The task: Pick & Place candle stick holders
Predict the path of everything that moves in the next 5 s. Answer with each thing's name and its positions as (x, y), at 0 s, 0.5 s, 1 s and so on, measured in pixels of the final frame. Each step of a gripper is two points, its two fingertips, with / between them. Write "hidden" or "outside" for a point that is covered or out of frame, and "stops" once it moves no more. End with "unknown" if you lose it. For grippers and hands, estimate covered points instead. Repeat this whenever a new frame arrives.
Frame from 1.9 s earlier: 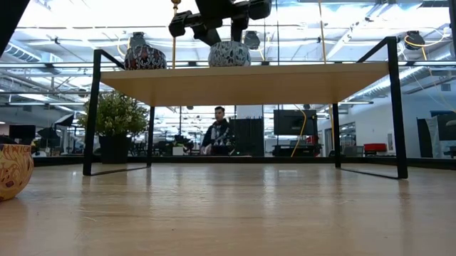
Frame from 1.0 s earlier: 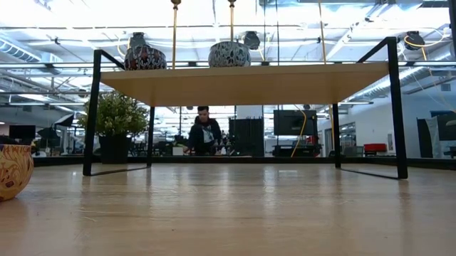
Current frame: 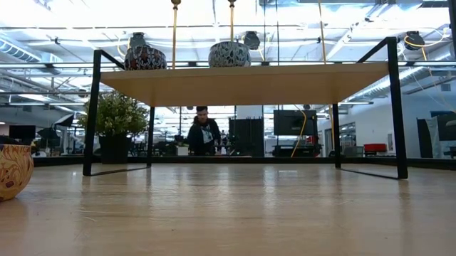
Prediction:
robot's left gripper: outside outside outside outside outside outside outside outside outside/(61, 45) outside/(50, 102) outside/(29, 127)

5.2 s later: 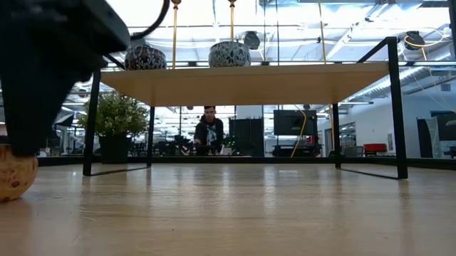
orange patterned candle holder: (4, 173) (1, 173) (7, 173) (25, 157) (93, 99) (224, 13) hidden hidden hidden hidden hidden
robot's left gripper: outside/(23, 154) outside/(15, 180) outside/(12, 178) outside/(43, 167) (32, 123)/(123, 85) (191, 33)/outside outside outside outside stops

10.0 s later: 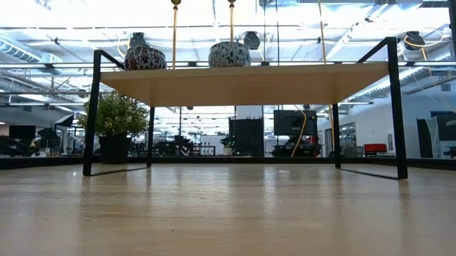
orange patterned candle holder: hidden hidden hidden (300, 9) (308, 20) (304, 17) hidden hidden hidden hidden hidden
robot's right gripper: outside outside/(272, 8) outside/(287, 10) (292, 3)/(313, 30) (290, 11)/(310, 36) (286, 5)/(305, 33) outside outside outside outside outside

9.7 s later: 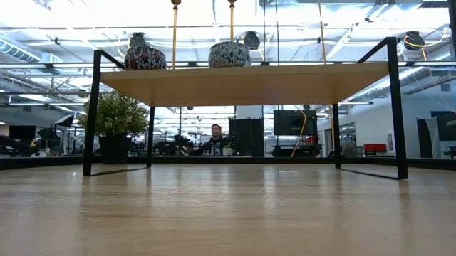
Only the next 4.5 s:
orange patterned candle holder: hidden hidden hidden (307, 30) (295, 22) (283, 16) (281, 22) (306, 37) (315, 49) (315, 50)
robot's right gripper: outside outside outside/(284, 4) (296, 33)/(316, 38) (280, 23)/(301, 31) (269, 12)/(292, 26) (260, 15)/(286, 34) (291, 34)/(317, 49) (298, 53)/(326, 67) (296, 51)/(326, 67)

